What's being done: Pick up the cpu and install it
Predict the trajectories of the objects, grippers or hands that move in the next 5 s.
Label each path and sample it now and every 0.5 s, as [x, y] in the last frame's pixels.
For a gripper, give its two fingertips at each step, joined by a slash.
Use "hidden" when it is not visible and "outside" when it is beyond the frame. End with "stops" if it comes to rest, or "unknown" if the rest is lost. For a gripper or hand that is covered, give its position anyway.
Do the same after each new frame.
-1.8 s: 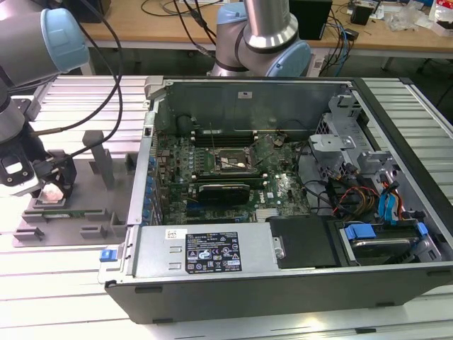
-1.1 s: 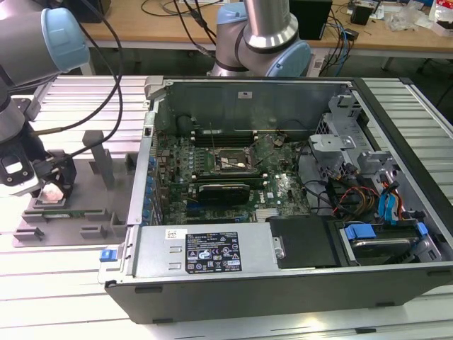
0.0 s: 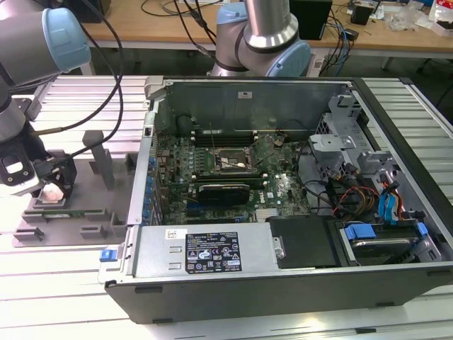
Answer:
square silver CPU: [52, 193] [52, 193] [51, 193] [50, 191] [48, 189] [46, 187] [44, 185] [41, 181] [38, 177] [35, 173] [33, 170]
gripper: [74, 195]/[45, 196] [72, 195]/[48, 196] [71, 195]/[48, 196] [70, 193]/[47, 194] [69, 192]/[46, 193] [68, 191]/[45, 192] [66, 188]/[43, 189] [63, 183]/[38, 184] [59, 178]/[35, 179] [57, 174]/[32, 175] [55, 171]/[29, 172]

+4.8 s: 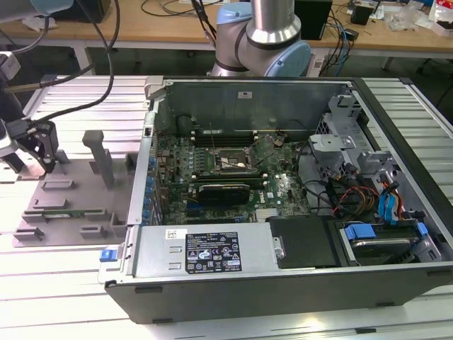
square silver CPU: [33, 171] [31, 168] [30, 166] [28, 163] [25, 159] [23, 156] [21, 153] [19, 149] [15, 140] [11, 134] [8, 128]
gripper: [55, 172]/[30, 173] [54, 170]/[28, 171] [53, 167]/[27, 168] [52, 164]/[25, 165] [50, 160]/[23, 161] [48, 157]/[22, 158] [47, 154]/[20, 155] [46, 152]/[19, 153] [42, 146]/[14, 146] [38, 138]/[10, 139] [35, 133]/[6, 133]

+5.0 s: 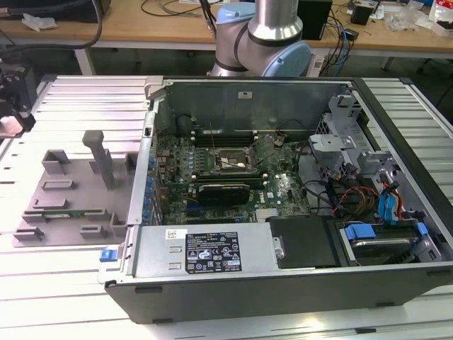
square silver CPU: [8, 128] [4, 122] [2, 117] [1, 112] [1, 108] [0, 103] [0, 100] [4, 100] [12, 100] [25, 100] [36, 100]
gripper: [35, 133]/[6, 133] [32, 128]/[3, 128] [30, 123]/outside [27, 119]/outside [24, 113]/outside [20, 107]/outside [22, 107]/outside [29, 107]/outside [39, 107]/[7, 107] [51, 107]/[20, 107] [63, 106]/[32, 107]

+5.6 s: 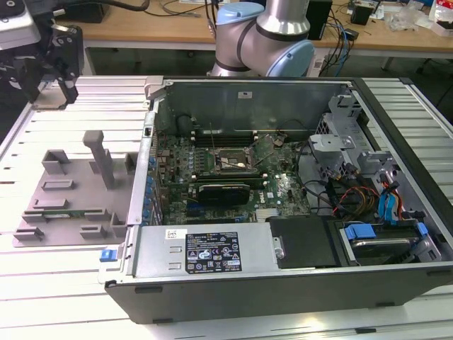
square silver CPU: [50, 100] [59, 100] [69, 99] [78, 99] [86, 99] [95, 99] [103, 99] [111, 99] [118, 98] [124, 98] [130, 98]
gripper: [73, 106]/[42, 107] [86, 106]/[55, 107] [94, 106]/[63, 107] [103, 106]/[72, 106] [112, 106]/[82, 106] [128, 105]/[98, 106] [132, 105]/[102, 106] [135, 105]/[105, 106] [138, 105]/[108, 106] [145, 105]/[115, 106] [150, 105]/[121, 106]

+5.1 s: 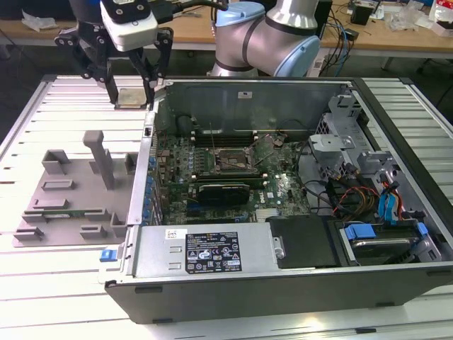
square silver CPU: [132, 98] [136, 98] [142, 98] [145, 98] [149, 98] [154, 98] [161, 98] [169, 98] [179, 98] [188, 98] [198, 98]
gripper: [151, 105]/[121, 106] [157, 105]/[128, 106] [161, 105]/[131, 106] [165, 105]/[135, 105] [168, 105]/[139, 105] [172, 105]/[143, 105] [177, 105]/[148, 105] [185, 104]/[156, 105] [196, 104]/[167, 105] [206, 104]/[177, 105] [214, 104]/[185, 105]

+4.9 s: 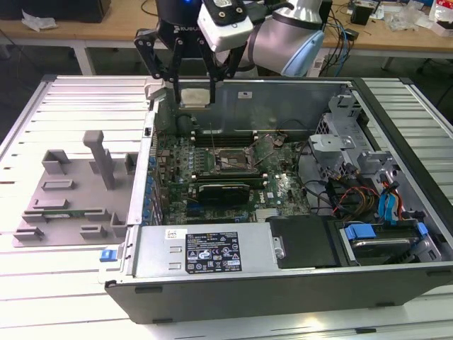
square silver CPU: [195, 98] [207, 98] [219, 98] [221, 103] [222, 107] [222, 113] [222, 119] [223, 124] [223, 129] [223, 133] [223, 138]
gripper: [212, 104]/[184, 105] [223, 104]/[195, 105] [234, 104]/[206, 104] [236, 106]/[208, 107] [236, 113]/[208, 114] [236, 119]/[209, 120] [236, 123]/[210, 124] [236, 126]/[210, 127] [237, 132]/[211, 132] [237, 136]/[212, 136] [237, 141]/[212, 142]

